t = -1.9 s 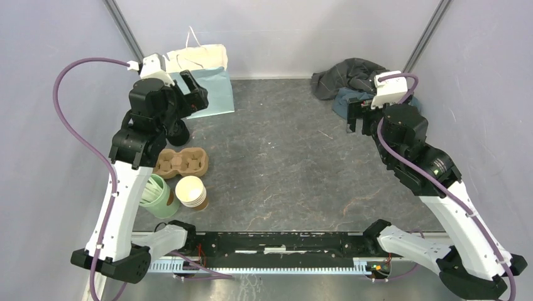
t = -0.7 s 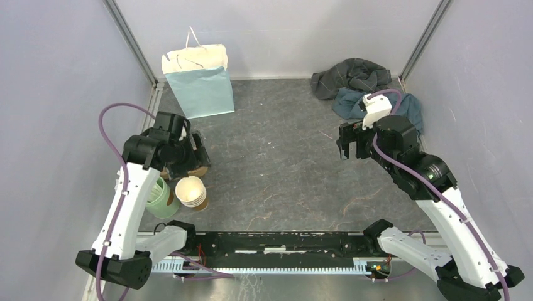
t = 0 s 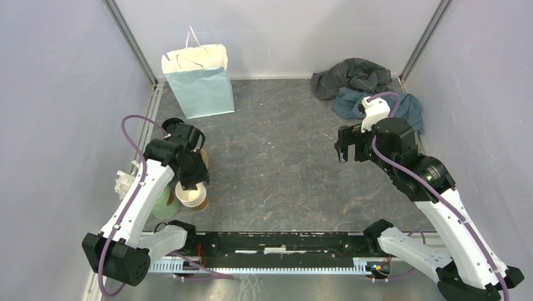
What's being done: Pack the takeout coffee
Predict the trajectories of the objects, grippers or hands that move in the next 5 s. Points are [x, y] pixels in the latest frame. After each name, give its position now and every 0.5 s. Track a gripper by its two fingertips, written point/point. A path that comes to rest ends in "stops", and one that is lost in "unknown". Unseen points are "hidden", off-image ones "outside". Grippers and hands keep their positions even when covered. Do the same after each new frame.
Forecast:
brown paper cup: [192, 192] [190, 192] [188, 191] [187, 189] [183, 183] [189, 170] [196, 157] [211, 144] [266, 157] [304, 167] [304, 167]
robot's left gripper: [197, 187]/[208, 183] [198, 183]/[202, 182] [198, 183]/[199, 182] [195, 180]/[195, 180] [190, 175]/[190, 175] [191, 171]/[191, 171] [191, 165]/[191, 165] [213, 138]/[213, 138] [296, 165]/[296, 165] [311, 171]/[314, 172] [277, 146]/[301, 155]
robot's right gripper: [336, 144]/[363, 136] [335, 145]/[362, 138] [334, 147]/[361, 139] [334, 147]/[361, 139] [334, 148]/[360, 140] [333, 148]/[359, 140] [329, 148]/[355, 140] [332, 151]/[357, 143] [355, 154]/[382, 149] [363, 153]/[392, 149] [349, 149]/[378, 143]

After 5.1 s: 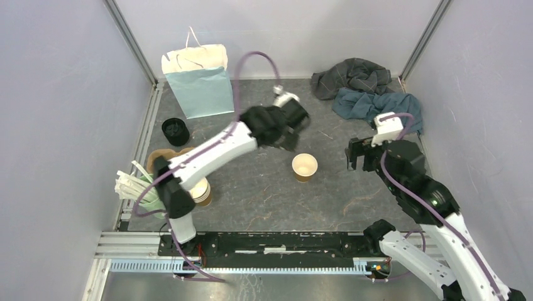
black cup lid: [175, 131] [175, 131] [175, 131] [175, 131] [175, 131] [174, 129] [173, 124] [171, 120] [193, 108] [245, 102] [268, 107]
robot's left gripper: [262, 137]/[287, 143] [182, 113]/[206, 107] [153, 121]/[172, 110] [157, 128]/[169, 121] [161, 130]/[167, 127] [164, 136]/[168, 133] [165, 135]/[167, 135] [163, 132]/[164, 132] [173, 110]/[174, 109] [268, 108]/[268, 107] [276, 112]/[275, 112]
robot's right gripper: [346, 148]/[374, 141] [325, 140]/[349, 130] [314, 133]/[336, 119] [316, 137]/[337, 122] [316, 137]/[337, 122] [315, 137]/[337, 122] [314, 137]/[336, 123] [313, 138]/[334, 123] [308, 140]/[329, 122] [284, 141]/[303, 127] [281, 121]/[285, 120]

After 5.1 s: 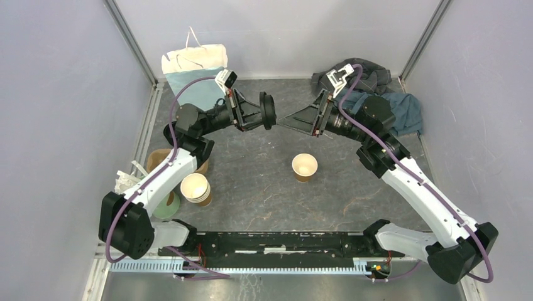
black cup lid: [267, 111] [271, 115] [271, 117] [270, 119] [271, 121] [271, 122] [272, 122] [273, 124] [286, 126] [305, 135] [313, 153]
robot's left gripper: [276, 114]/[275, 114] [277, 118]/[277, 117] [277, 119]/[277, 119] [276, 120]/[275, 120] [275, 121]/[275, 121] [276, 123]/[276, 123] [276, 122]/[276, 122] [275, 122]/[276, 122] [264, 126]/[268, 125] [248, 134]/[259, 125] [259, 132]/[274, 122]
robot's right gripper: [279, 121]/[282, 122] [280, 117]/[280, 122] [279, 117]/[280, 124] [277, 118]/[276, 126] [276, 117]/[275, 126] [275, 116]/[274, 126] [274, 117]/[274, 126] [274, 118]/[274, 126] [283, 118]/[283, 126] [309, 142]/[324, 141] [308, 158]/[324, 148]

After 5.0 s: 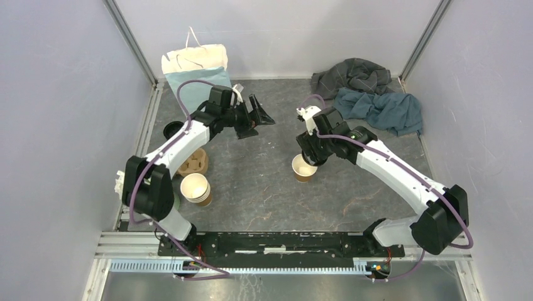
black cup lid: [313, 155] [305, 161] stops
robot's left gripper: [259, 133]/[274, 123] [258, 132]/[275, 122] [259, 130]/[275, 121] [258, 130]/[275, 121] [258, 130]/[275, 121] [259, 130]/[275, 121] [259, 130]/[275, 121] [259, 130]/[275, 121] [259, 130]/[275, 122] [278, 146]/[292, 141] [285, 164]/[292, 161]
robot's right gripper: [307, 157]/[323, 146] [300, 163]/[313, 150] [297, 165]/[309, 151] [297, 166]/[310, 152] [298, 167]/[310, 153] [298, 167]/[311, 154] [298, 168]/[311, 155] [298, 169]/[311, 155] [297, 169]/[313, 154] [305, 160]/[323, 148] [309, 160]/[323, 155]

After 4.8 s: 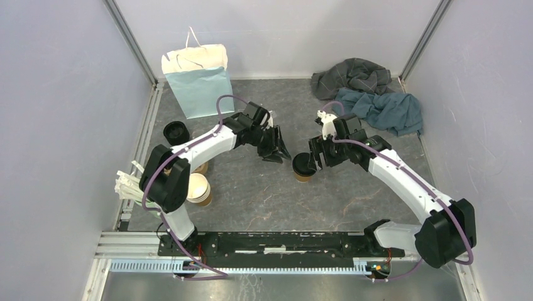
robot's left gripper: [283, 161]/[291, 158] [288, 164]/[294, 161] [289, 165]/[294, 163] [290, 166]/[293, 165] [291, 166]/[293, 165] [293, 166]/[294, 165] [289, 165]/[295, 163] [283, 160]/[293, 158] [292, 147]/[306, 144] [296, 154]/[308, 151] [298, 153]/[308, 151]
robot's right gripper: [309, 165]/[324, 159] [309, 158]/[321, 155] [308, 160]/[319, 157] [308, 161]/[318, 159] [311, 162]/[317, 163] [313, 165]/[316, 166] [315, 163]/[320, 165] [315, 158]/[324, 162] [310, 163]/[320, 168] [308, 170]/[317, 175] [305, 170]/[314, 175]

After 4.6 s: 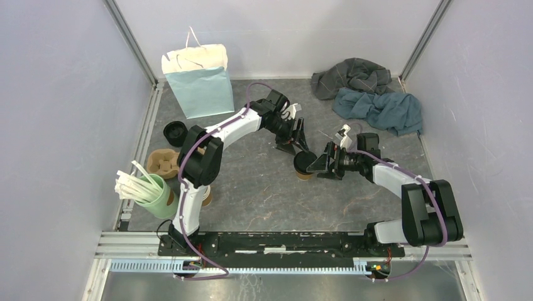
robot's left gripper: [296, 154]/[308, 151] [298, 153]/[308, 150] [298, 154]/[308, 152] [298, 154]/[305, 153] [297, 155]/[302, 155] [289, 160]/[296, 160] [280, 164]/[292, 161] [283, 162]/[294, 158] [286, 161]/[294, 158] stops
robot's right gripper: [307, 169]/[317, 175] [305, 170]/[314, 175] [305, 171]/[314, 176] [306, 172]/[314, 178] [306, 175]/[313, 179] [306, 168]/[314, 171] [306, 155]/[315, 159] [308, 160]/[316, 165] [308, 161]/[314, 165] [311, 163]/[316, 167] [308, 166]/[312, 170]

